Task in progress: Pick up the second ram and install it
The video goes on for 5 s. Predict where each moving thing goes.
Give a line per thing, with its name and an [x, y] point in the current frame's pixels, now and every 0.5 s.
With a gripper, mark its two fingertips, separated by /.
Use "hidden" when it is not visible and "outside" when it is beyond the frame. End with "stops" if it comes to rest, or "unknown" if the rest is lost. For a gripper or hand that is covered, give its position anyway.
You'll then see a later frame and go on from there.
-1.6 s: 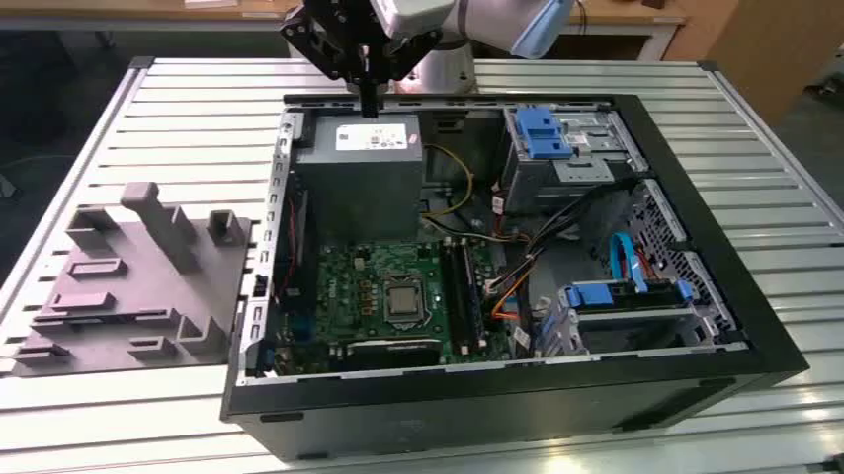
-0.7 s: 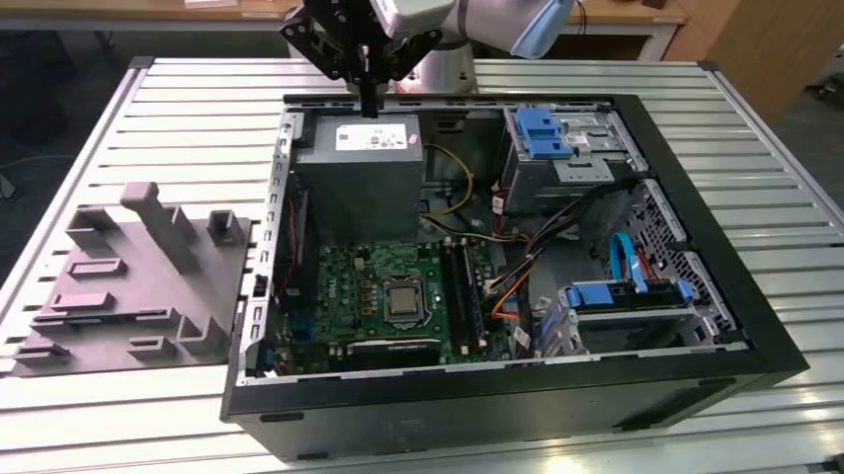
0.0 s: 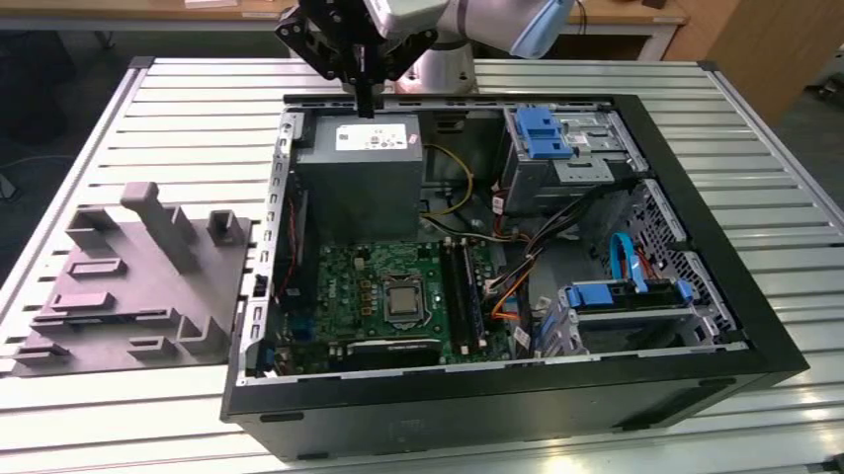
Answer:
gripper: [369, 120]/[369, 120] [359, 121]/[358, 121] [347, 122]/[346, 122] [334, 122]/[334, 122] [324, 123]/[324, 123] [312, 123]/[312, 123] [299, 124]/[299, 124] [284, 125]/[284, 125] [270, 127]/[269, 127] [255, 128]/[254, 128] [238, 129]/[237, 129]

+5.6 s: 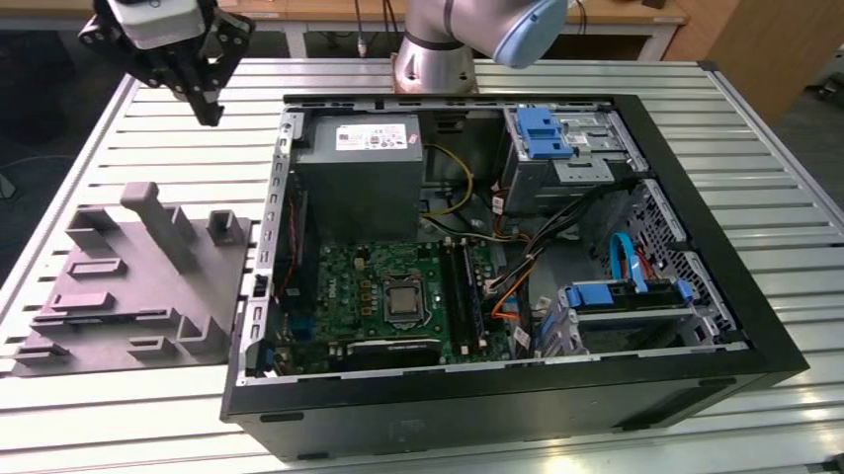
gripper: [216, 131]/[216, 131] [200, 132]/[199, 132] [184, 133]/[184, 133] [171, 134]/[171, 134] [160, 136]/[159, 136] [154, 140]/[153, 140] [144, 145]/[144, 145] [135, 152]/[135, 152] [126, 159]/[126, 159] [119, 170]/[119, 170] [113, 180]/[113, 180]

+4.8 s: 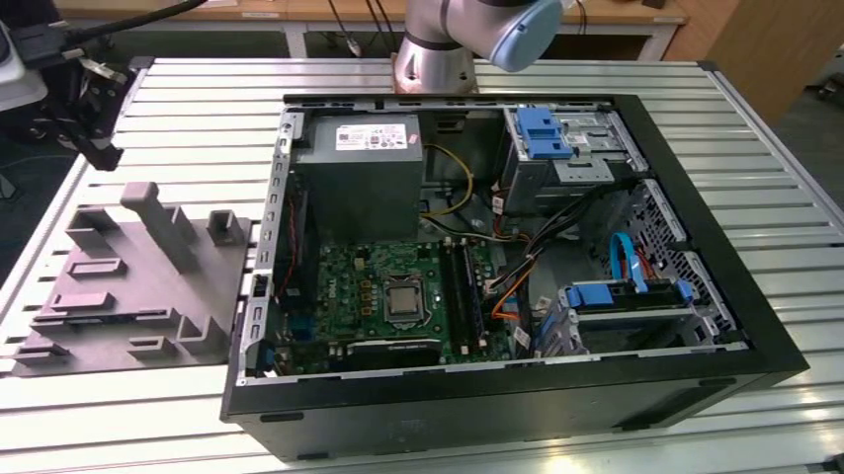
gripper: [115, 176]/[115, 176] [109, 186]/[109, 186] [104, 198]/[103, 198] [100, 209]/[99, 209] [93, 219]/[93, 219] [89, 228]/[89, 228] [89, 237]/[89, 237] [91, 243]/[90, 243] [93, 249]/[92, 249] [95, 255]/[95, 255] [97, 260]/[97, 260]

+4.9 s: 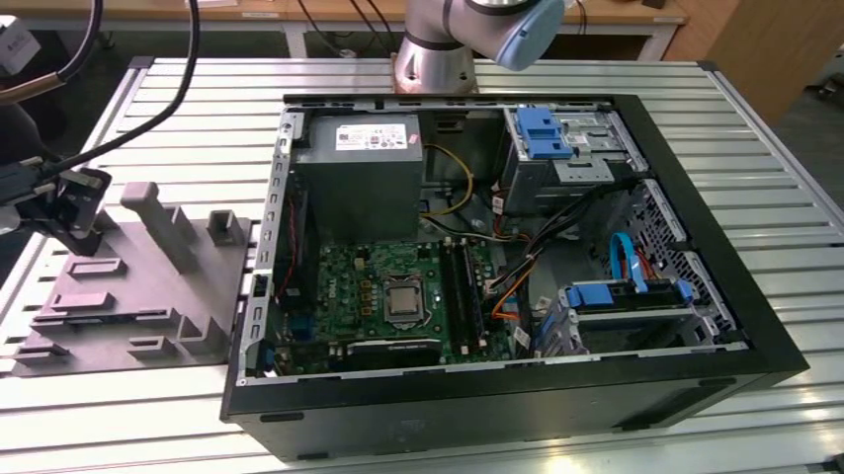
gripper: [97, 259]/[97, 259] [98, 264]/[98, 264] [97, 269]/[97, 269] [93, 274]/[93, 274] [88, 278]/[88, 278] stops

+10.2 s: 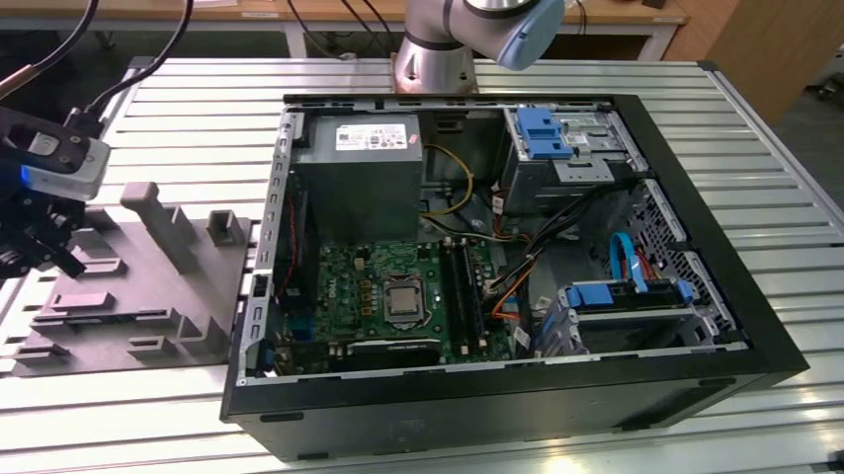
gripper: [80, 282]/[79, 282] [79, 283]/[79, 283] [79, 284]/[79, 285] [79, 286]/[79, 286] [79, 287]/[79, 287] [80, 289]/[80, 289] [82, 291]/[82, 291] [86, 294]/[85, 294] [88, 296]/[88, 297] stops

